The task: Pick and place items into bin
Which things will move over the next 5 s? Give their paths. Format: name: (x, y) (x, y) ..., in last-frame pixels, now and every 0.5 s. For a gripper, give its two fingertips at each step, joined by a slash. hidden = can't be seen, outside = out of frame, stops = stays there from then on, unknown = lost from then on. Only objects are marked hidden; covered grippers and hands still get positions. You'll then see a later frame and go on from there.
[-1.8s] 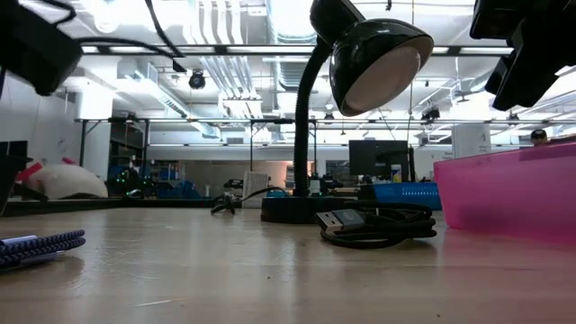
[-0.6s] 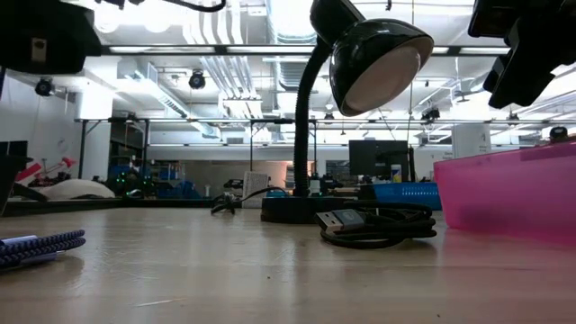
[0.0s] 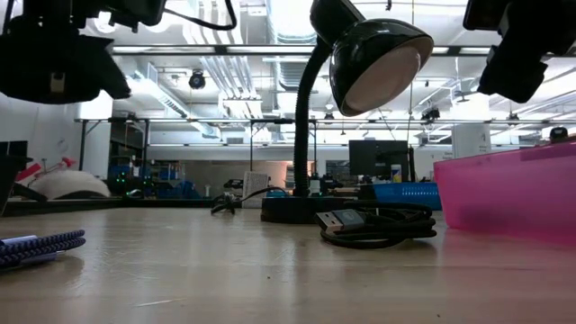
purple braided cable: (38, 249) (38, 249) (38, 249) (38, 249) (39, 249) (38, 249) (44, 246) (82, 173) (121, 70) hidden hidden
robot's left gripper: (125, 88)/(140, 28) (43, 100)/(91, 57) (63, 81)/(120, 37) (46, 176)/(107, 146) outside/(56, 236) outside/(48, 248) outside (32, 202)/(37, 198) outside outside outside
robot's right gripper: (484, 86)/(481, 94) (483, 87)/(479, 94) (482, 88)/(477, 94) (482, 88)/(478, 94) (482, 88)/(478, 94) (482, 88)/(478, 94) (483, 87)/(478, 94) (483, 88)/(478, 94) (483, 87)/(478, 94) (458, 40)/(450, 52) outside

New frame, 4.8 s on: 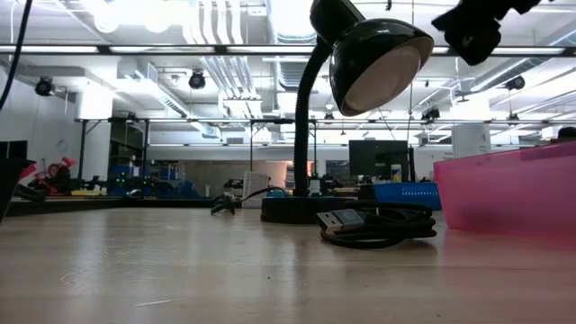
robot's right gripper: outside/(435, 29) outside outside outside outside outside outside outside outside outside outside

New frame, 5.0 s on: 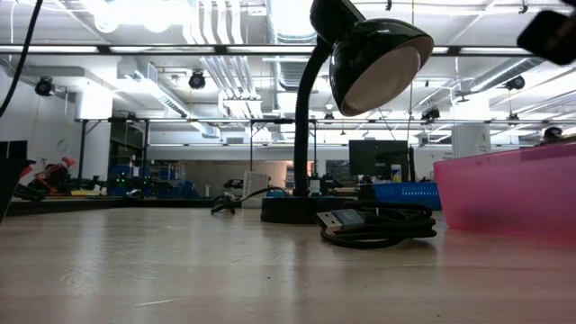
robot's right gripper: outside outside outside outside outside outside outside/(562, 108) outside/(557, 111) outside/(501, 19) outside/(461, 8) (478, 32)/(423, 54)

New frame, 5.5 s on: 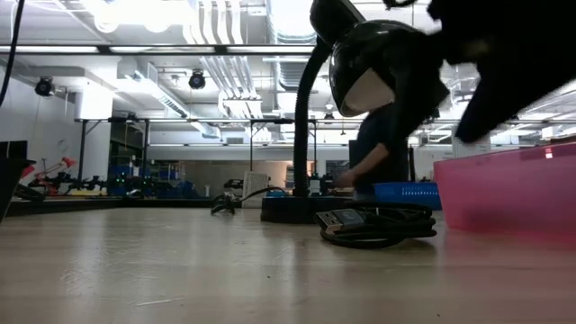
black coiled USB cable: (376, 225) (376, 225) (381, 227) (399, 195) (425, 140) (494, 110) (542, 101) (555, 89) hidden hidden hidden
robot's right gripper: (456, 138)/(402, 138) (433, 217)/(394, 207) (418, 228)/(391, 220) (424, 240)/(417, 239) (445, 146)/(441, 147) (528, 77)/(521, 81) outside outside outside outside outside

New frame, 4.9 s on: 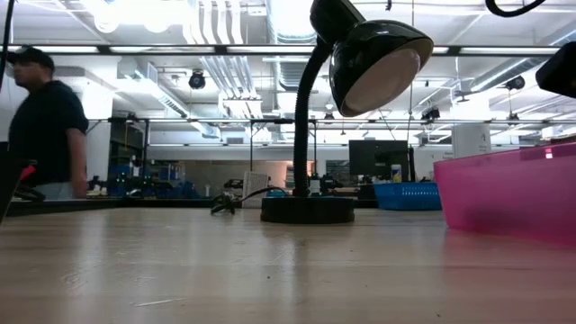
robot's left gripper: outside outside outside outside outside outside outside outside outside outside (179, 23)/(179, 23)
robot's right gripper: outside outside outside outside outside outside (573, 108)/(551, 116) (444, 85)/(441, 91) (426, 63)/(424, 70) stops

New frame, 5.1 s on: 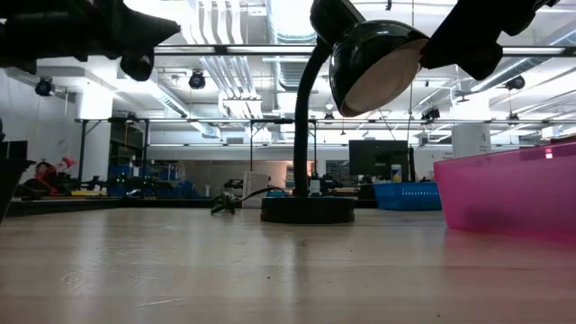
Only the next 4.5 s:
black gooseneck desk lamp: (347, 103) (347, 103) (335, 101) stops
robot's left gripper: (177, 25)/(177, 25) (161, 51)/(161, 51) (151, 61)/(151, 61) (137, 63)/(137, 63) (135, 59)/(135, 59) (136, 60)/(136, 60) (139, 60)/(139, 60) (141, 60)/(141, 60) (141, 62)/(141, 62) (142, 67)/(142, 67)
robot's right gripper: (423, 61)/(422, 68) (423, 61)/(422, 68) (399, 22)/(399, 30) outside outside outside outside (445, 21)/(445, 21) (467, 53)/(467, 53) (466, 57)/(466, 57)

